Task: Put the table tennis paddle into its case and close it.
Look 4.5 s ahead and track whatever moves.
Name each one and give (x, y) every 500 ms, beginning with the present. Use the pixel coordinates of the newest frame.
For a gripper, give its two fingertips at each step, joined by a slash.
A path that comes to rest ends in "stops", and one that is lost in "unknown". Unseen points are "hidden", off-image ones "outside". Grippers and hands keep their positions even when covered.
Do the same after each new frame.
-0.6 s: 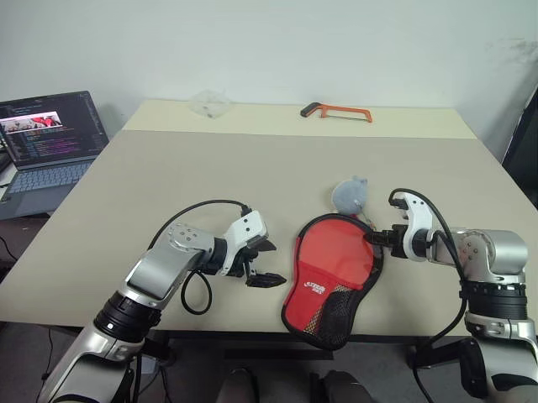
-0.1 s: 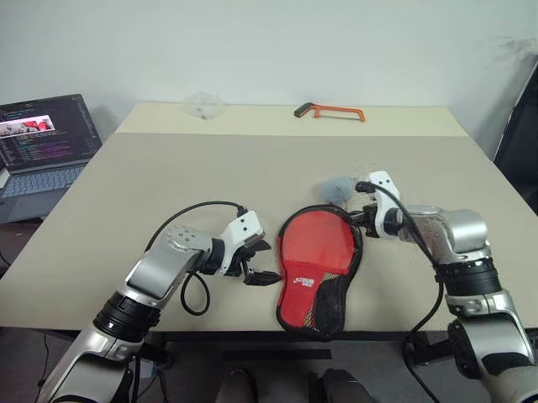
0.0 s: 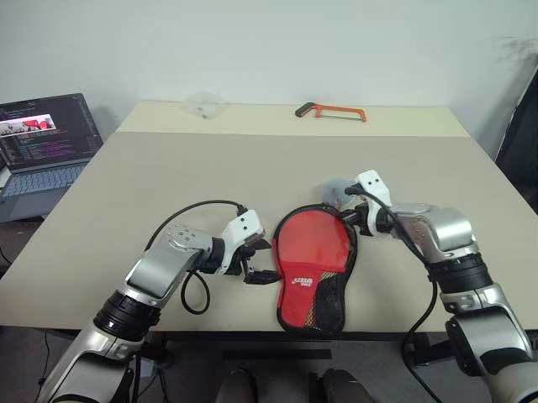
red and black paddle case: (314, 269) (309, 270) (303, 271) stops
blue plush zipper charm: (339, 193) (338, 194) (336, 194) (341, 195) (339, 196) (335, 195) (352, 200) (376, 227) (373, 282) (367, 355)
left gripper: (282, 277)/(272, 246) (291, 273)/(280, 243) (301, 269)/(289, 240) (316, 258)/(302, 231) (329, 256)/(311, 231) (327, 257)/(309, 233) (329, 257)/(311, 233) (330, 256)/(313, 233) (329, 257)/(312, 234) (326, 260)/(309, 236)
right gripper: (337, 218)/(339, 214) (325, 218)/(327, 214) (313, 217)/(315, 213) (329, 195)/(350, 182) (339, 174)/(359, 171) (329, 187)/(336, 185) (345, 196)/(351, 189) (370, 227)/(377, 214) (370, 287)/(377, 267) (368, 364)/(370, 334)

